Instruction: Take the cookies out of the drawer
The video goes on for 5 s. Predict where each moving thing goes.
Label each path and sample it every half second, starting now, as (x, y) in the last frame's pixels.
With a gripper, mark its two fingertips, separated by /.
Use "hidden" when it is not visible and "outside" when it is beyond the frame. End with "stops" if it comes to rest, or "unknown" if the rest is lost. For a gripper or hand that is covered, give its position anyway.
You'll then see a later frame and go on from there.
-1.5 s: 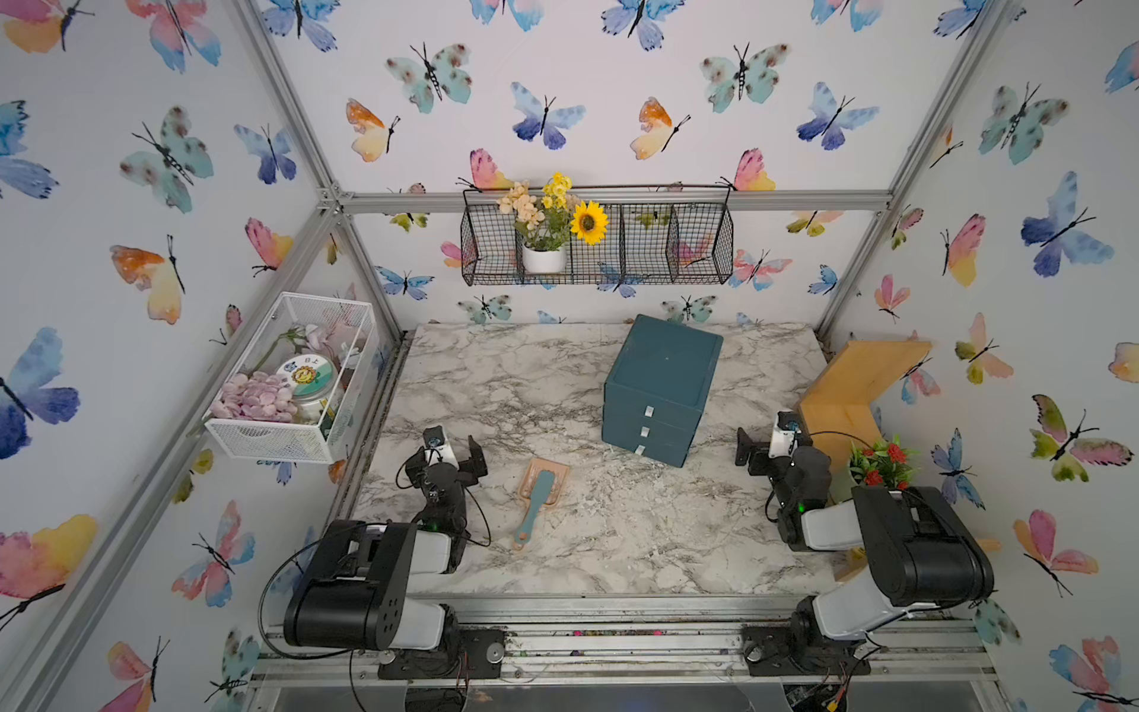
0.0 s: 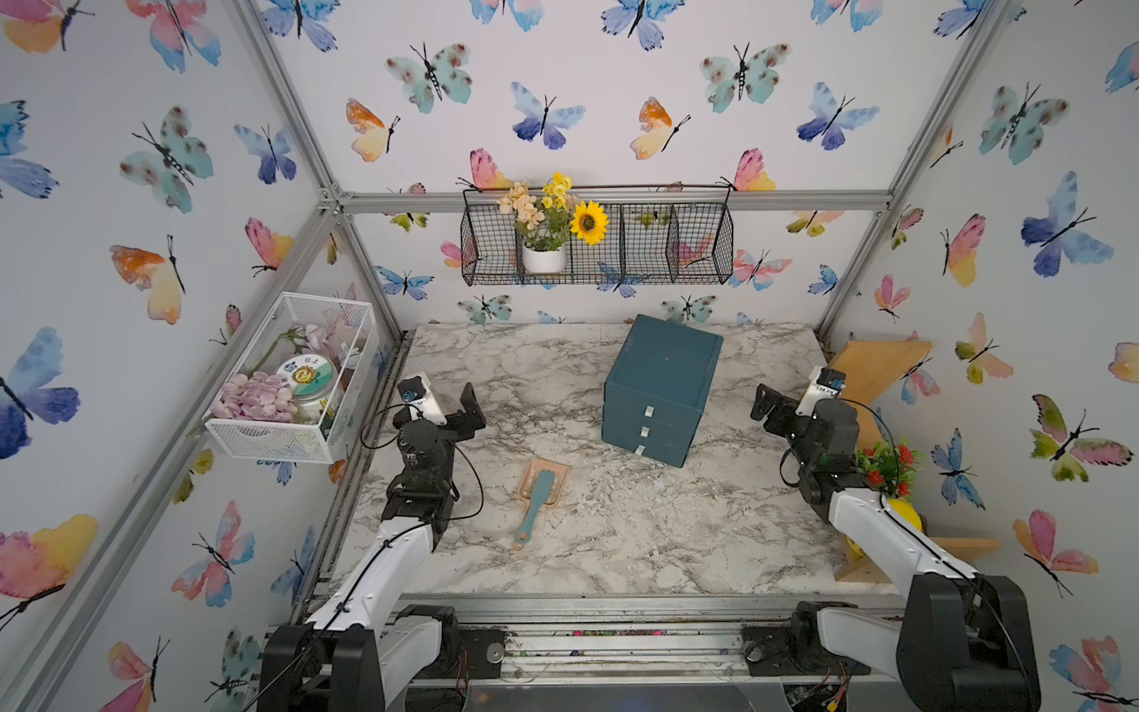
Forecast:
robot's left gripper: (424, 397)/(472, 386) (540, 412)/(570, 404) (604, 433)/(620, 422) (618, 427)/(629, 416) (633, 427)/(644, 416) (644, 427)/(651, 417) (653, 418)/(656, 411) (652, 417)/(655, 410) (654, 411)/(655, 410) (650, 421)/(650, 420) (647, 443)/(648, 442)
robot's right gripper: (761, 387)/(802, 401) (749, 396)/(787, 411) (738, 370)/(773, 383) (717, 362)/(745, 372) (719, 362)/(750, 372) (749, 360)/(784, 370) (757, 367)/(790, 377) (758, 366)/(790, 376) (755, 372)/(786, 382) (741, 381)/(765, 384) (695, 395)/(716, 391)

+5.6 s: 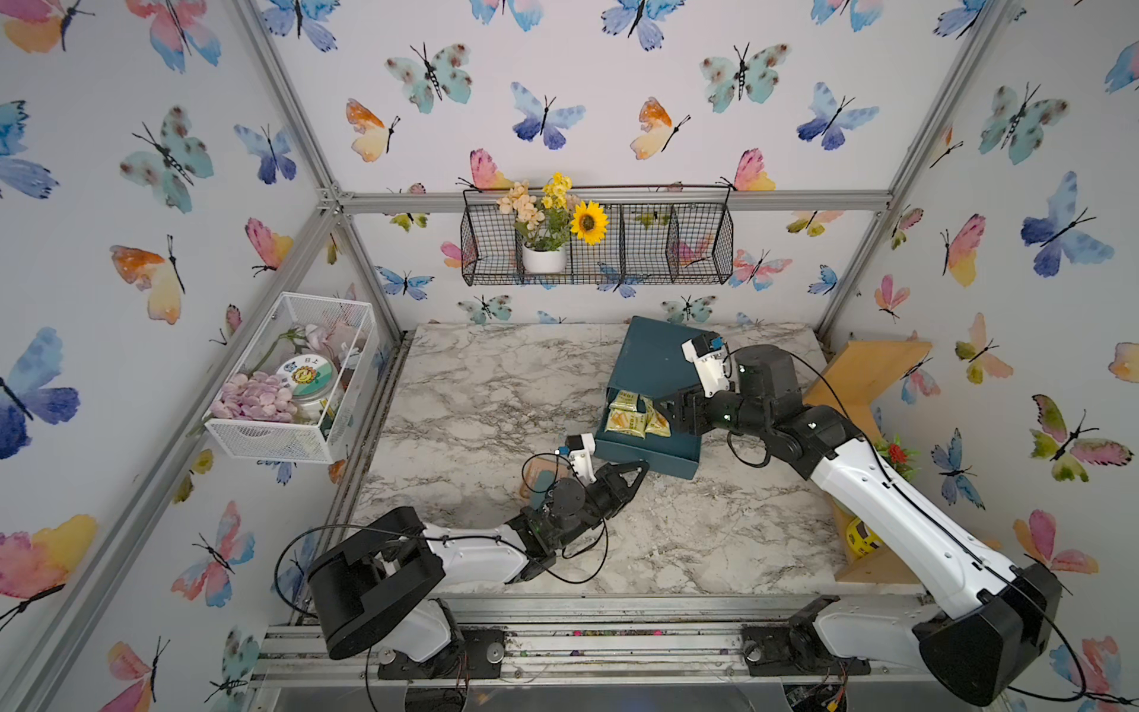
yellow cookie packet: (626, 422) (623, 430) (622, 435) stops
robot's right gripper: (654, 403)/(678, 394) (627, 427)/(654, 417) (637, 427)/(667, 427) (641, 427)/(669, 428) (639, 428)/(664, 429) (646, 427)/(659, 428) (655, 415)/(666, 415) (706, 451)/(716, 453) (730, 503)/(739, 506) (719, 510)/(736, 515) (720, 447)/(747, 454)

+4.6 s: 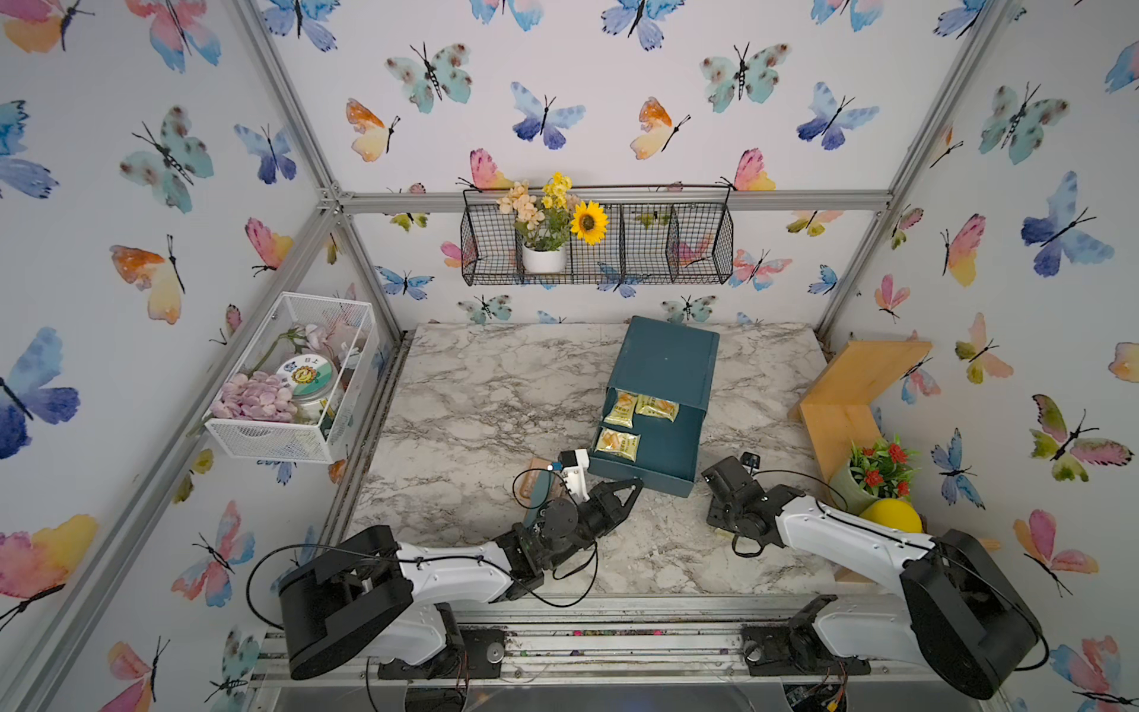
yellow cookie packet: (618, 443) (618, 443) (618, 443) (617, 442) (616, 441) (612, 436) (612, 435) (614, 429) (620, 421) (641, 409) (683, 418)
robot's right gripper: (718, 509)/(740, 516) (715, 429)/(741, 434) (636, 419)/(660, 410) (628, 432)/(646, 407) (622, 436)/(631, 405) (619, 446)/(626, 414) (613, 449)/(619, 419) (610, 443)/(615, 421) (618, 439)/(622, 422) (628, 421)/(636, 406) (682, 434)/(698, 426)

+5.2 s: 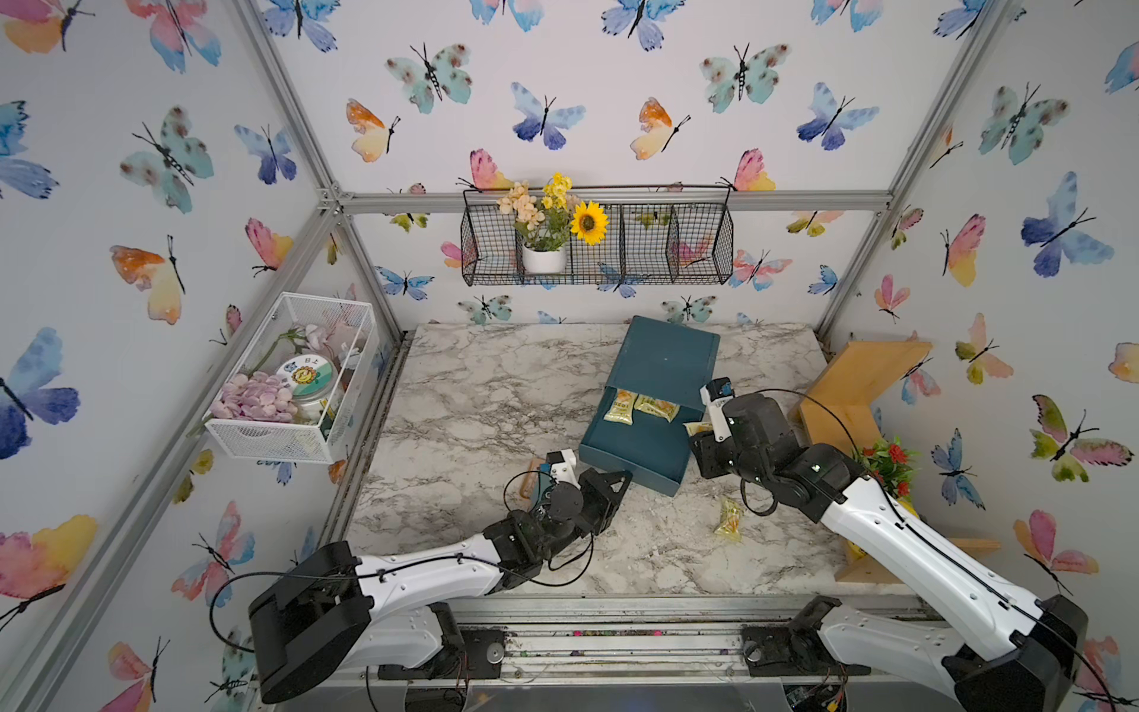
yellow cookie packet: (703, 429) (719, 434) hidden hidden (701, 516) stops
robot's left gripper: (629, 476)/(629, 475) (629, 474)/(630, 472) (629, 472)/(629, 470) (629, 472)/(629, 470) (630, 471)/(631, 469) (631, 471)/(632, 469) (632, 474)/(633, 473) (632, 482)/(632, 480) (625, 494)/(630, 478) (584, 460)/(601, 441) (626, 399)/(659, 404)
robot's right gripper: (691, 442)/(707, 438) (702, 433)/(719, 434) (711, 474)/(726, 476) (697, 507)/(711, 510) (692, 502)/(717, 506) (690, 384)/(714, 383) (640, 386)/(659, 385) (642, 387)/(662, 386) (648, 383)/(670, 380) (655, 378)/(679, 375) (693, 399)/(728, 398)

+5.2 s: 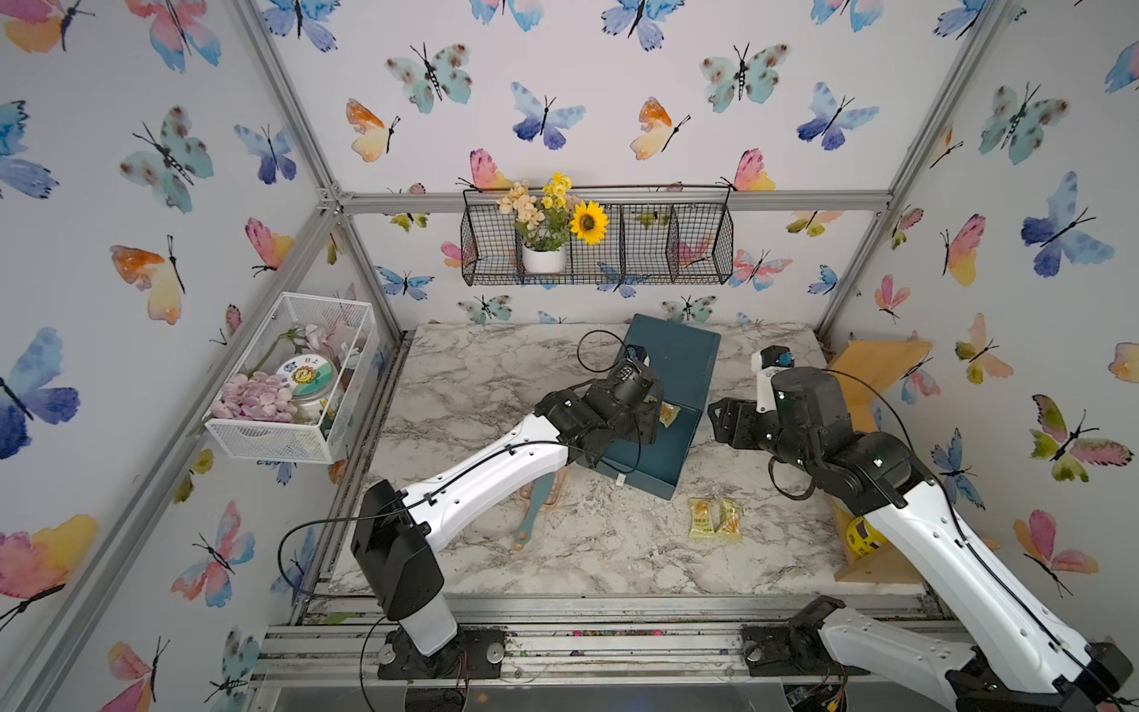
robot's left gripper: (625, 409)/(656, 416) (615, 407)/(644, 415) (612, 407)/(637, 413) (617, 415)/(636, 419) (617, 418)/(649, 424) (615, 418)/(650, 425) (614, 425)/(643, 432) (618, 429)/(639, 434) (621, 428)/(638, 432) (623, 420)/(640, 424) (607, 400)/(626, 403)

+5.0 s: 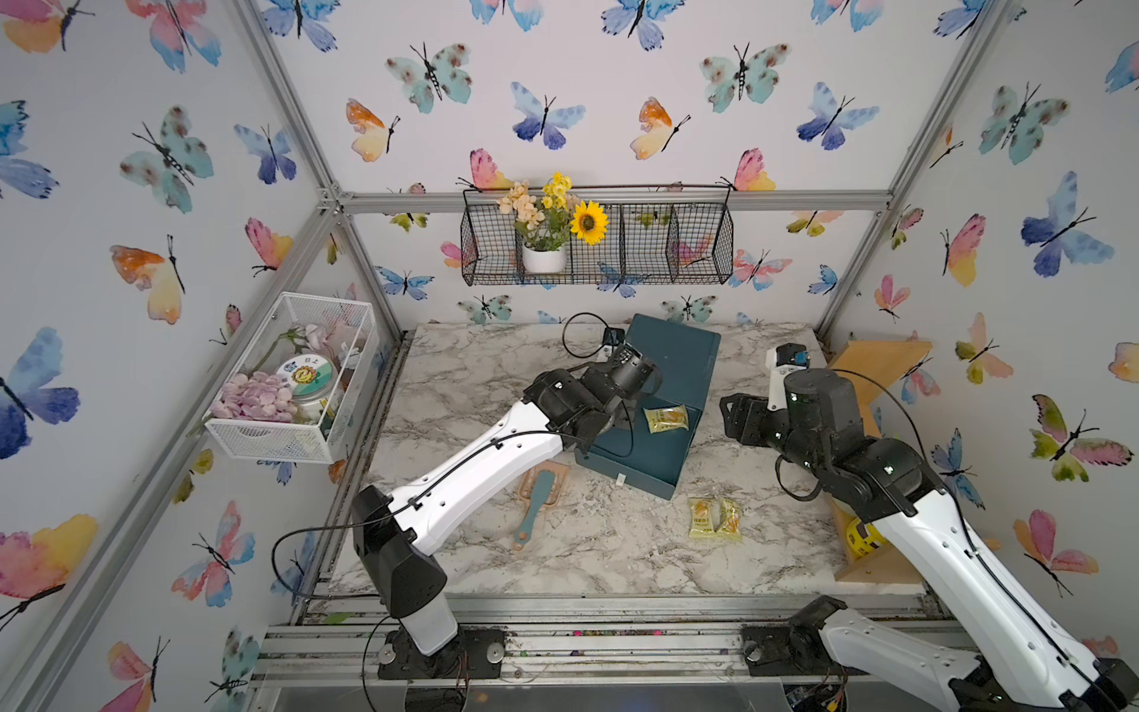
robot's left gripper: (604, 398)/(623, 401) (501, 413)/(519, 412) (477, 458)/(494, 456) (477, 473)/(498, 471) (482, 411)/(510, 405) (585, 388)/(613, 383) (628, 427)/(651, 418) (641, 430)/(659, 423) (646, 428)/(657, 423) stops
robot's right gripper: (722, 401)/(757, 405) (720, 401)/(755, 405) (719, 401)/(754, 405) (719, 401)/(754, 405) (718, 401)/(752, 405) (706, 415)/(739, 419) (690, 425)/(718, 432) stops

